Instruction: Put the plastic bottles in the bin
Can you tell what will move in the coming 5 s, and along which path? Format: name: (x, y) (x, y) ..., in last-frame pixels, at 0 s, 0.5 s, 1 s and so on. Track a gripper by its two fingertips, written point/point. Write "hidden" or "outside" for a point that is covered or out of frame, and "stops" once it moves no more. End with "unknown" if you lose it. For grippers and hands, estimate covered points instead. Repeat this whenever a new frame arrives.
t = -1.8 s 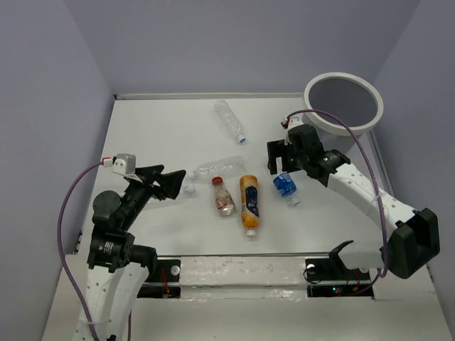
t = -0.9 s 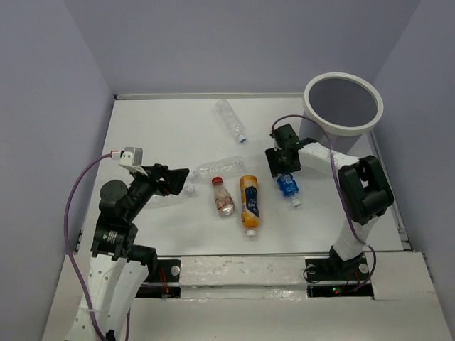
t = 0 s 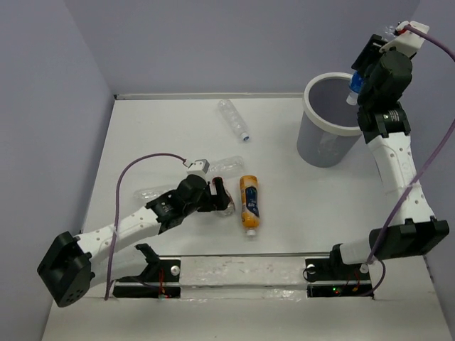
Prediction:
blue-label bottle: (370, 65) (331, 117) hidden hidden hidden hidden hidden hidden hidden hidden hidden
small red-capped bottle: (223, 197) (224, 197) (225, 193) (226, 189) (243, 142) (290, 96) (333, 98) hidden hidden hidden hidden
orange bottle: (250, 205) (250, 205) (251, 205) (252, 205) (265, 204) (272, 215) (273, 223) (272, 213) (288, 137) (328, 88) hidden
robot's left gripper: (207, 198)/(228, 198) (210, 190)/(232, 188) (220, 188)/(226, 188) (217, 179)/(223, 178) (223, 139)/(229, 138) (277, 75)/(283, 74) (330, 78)/(339, 77) (317, 78)/(343, 78) (214, 105)/(241, 108) (188, 181)/(212, 185) (181, 181)/(204, 187)
robot's right gripper: (369, 48)/(388, 54) (333, 66)/(361, 74) (250, 171)/(271, 168) (242, 188)/(259, 187) (258, 181)/(270, 180) (267, 201)/(278, 200) (264, 206)/(274, 205) (265, 205)/(275, 204) (272, 137)/(286, 135) (357, 47)/(374, 54) (348, 62)/(378, 70)

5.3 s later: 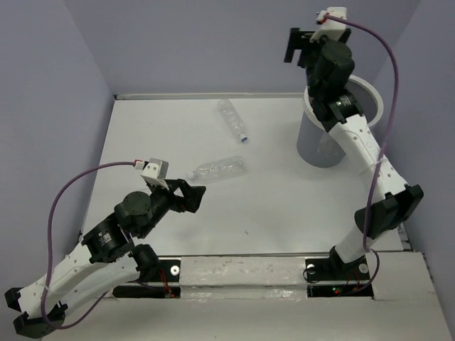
slim clear bottle with blue-white cap: (232, 121) (232, 121) (232, 121) (234, 115) (245, 85) (335, 50) (353, 96) (338, 124) hidden hidden hidden
clear bottle with white cap: (219, 168) (219, 168) (219, 168) (219, 168) (219, 168) (219, 168) hidden hidden hidden hidden (191, 119)
clear bottle with blue-white cap: hidden hidden hidden hidden hidden (164, 195) hidden (164, 195) (164, 198) (166, 201) (166, 207)
robot's left gripper: (182, 181)/(205, 186) (181, 179)/(205, 184) (182, 178)/(207, 182) (186, 179)/(210, 182) (191, 180)/(215, 182) (210, 164)/(233, 174) (212, 158)/(231, 174) (216, 159)/(232, 175) (216, 163)/(227, 175) (225, 137)/(237, 145) (186, 107)/(203, 107)
robot's right gripper: (294, 38)/(326, 38) (226, 99)/(247, 91) (225, 119)/(240, 112) (229, 118)/(240, 114) (234, 94)/(247, 90) (344, 45)/(362, 47) (351, 80)/(368, 86) (338, 71)/(363, 79) (309, 96)/(331, 99) (290, 120)/(308, 118) (235, 168)/(251, 162)

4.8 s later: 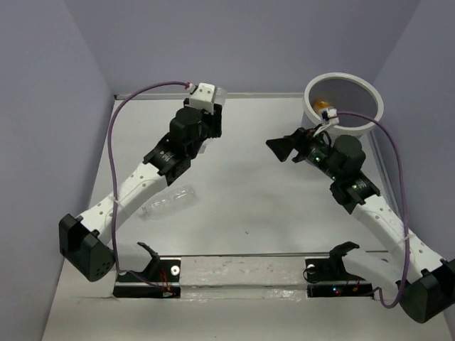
clear bottle with white cap: (213, 119) (160, 119) (145, 128) (139, 134) (164, 126) (212, 122) (242, 130) (282, 118) (352, 88) (345, 106) (341, 109)
clear bottle with blue-white cap: (168, 202) (163, 214) (144, 224) (122, 217) hidden hidden hidden hidden hidden hidden hidden
robot's left gripper: (205, 112)/(221, 115) (148, 111)/(165, 108) (142, 127)/(159, 124) (136, 133)/(153, 131) (160, 123)/(177, 121) (221, 107)/(235, 108) (239, 126)/(250, 130) (201, 130)/(223, 134) (163, 170)/(187, 169) (161, 173)/(186, 172) (161, 176)/(187, 172)
robot's right gripper: (267, 140)/(283, 137) (202, 191)/(219, 178) (150, 218)/(168, 204) (148, 212)/(169, 203) (187, 210)/(191, 208) (237, 166)/(258, 152) (224, 157)/(243, 141) (241, 136)/(254, 130) (337, 89)/(353, 94) (335, 87)/(360, 97) (288, 101)/(312, 104)

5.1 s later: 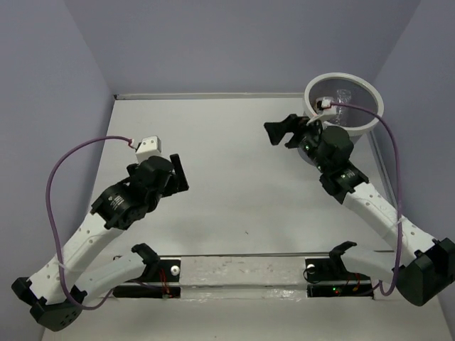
clear bottle with blue-white cap: hidden hidden hidden (112, 217) (112, 217) (113, 217) (114, 216) (114, 215) (114, 216) (113, 216) (136, 186)
robot's left gripper: (155, 183)/(182, 177) (131, 195)/(156, 189) (123, 201)/(146, 195) (125, 196)/(147, 194) (135, 190)/(148, 188) (128, 119)/(151, 109) (132, 127)/(157, 124) (139, 137)/(163, 134) (132, 149)/(156, 142) (104, 183)/(122, 161) (107, 194)/(122, 170)
robot's right gripper: (268, 120)/(289, 120) (266, 145)/(283, 140) (262, 154)/(278, 149) (260, 155)/(276, 150) (249, 163)/(262, 156) (199, 184)/(202, 180) (145, 190)/(148, 171) (131, 213)/(133, 194) (130, 219)/(129, 200) (137, 224)/(138, 218) (160, 200)/(162, 193)

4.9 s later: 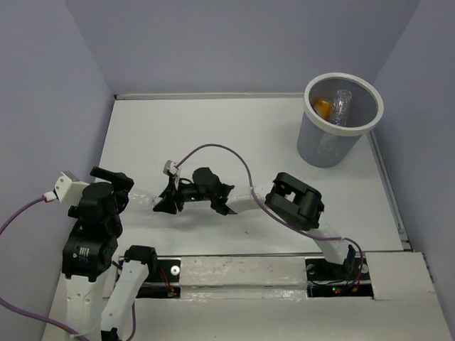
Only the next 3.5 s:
clear bottle with blue-white cap: (129, 196) (164, 144) (277, 84) (338, 95) (333, 106) (332, 112) stops
robot's left gripper: (106, 198)/(122, 174) (123, 158)/(143, 143) (169, 166)/(188, 169) (188, 180)/(205, 193) (186, 181)/(204, 193) (182, 180)/(201, 189) (177, 177)/(196, 186) (138, 144)/(159, 158)
robot's right gripper: (154, 207)/(155, 200) (187, 168)/(192, 162) (278, 110)/(288, 108) (340, 116)/(351, 117) (334, 123)/(344, 125) (326, 108)/(354, 116) (339, 92)/(366, 98) (363, 164)/(394, 133)

